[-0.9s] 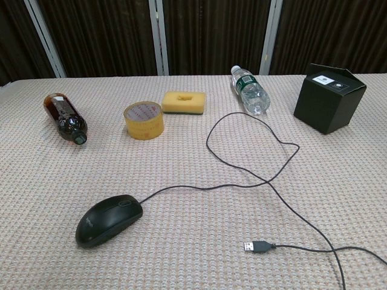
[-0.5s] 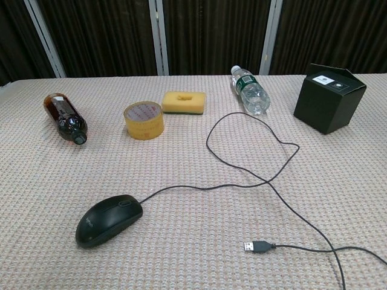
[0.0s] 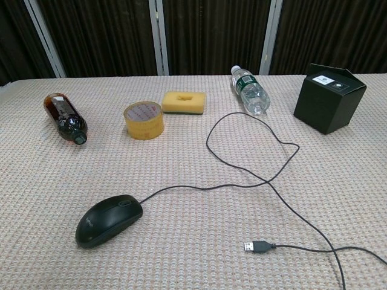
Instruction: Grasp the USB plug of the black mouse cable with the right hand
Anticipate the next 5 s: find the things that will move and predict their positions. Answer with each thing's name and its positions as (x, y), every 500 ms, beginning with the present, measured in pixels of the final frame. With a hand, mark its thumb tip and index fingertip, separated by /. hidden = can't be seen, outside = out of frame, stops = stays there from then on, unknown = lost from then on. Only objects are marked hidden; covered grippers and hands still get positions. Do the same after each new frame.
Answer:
USB plug of black mouse cable: (259, 246) (259, 246) (259, 246) (259, 246) (259, 246) (259, 246) (259, 246) (259, 245) (254, 200) (253, 153) (256, 124)
right robot hand: outside outside (356, 222)/(332, 177) (291, 248)/(275, 213) (269, 252)/(261, 225) (264, 255)/(261, 232) (262, 257)/(261, 236) (261, 253)/(261, 238) (255, 207)/(258, 194) (254, 161)/(259, 150) (257, 134)/(264, 125)

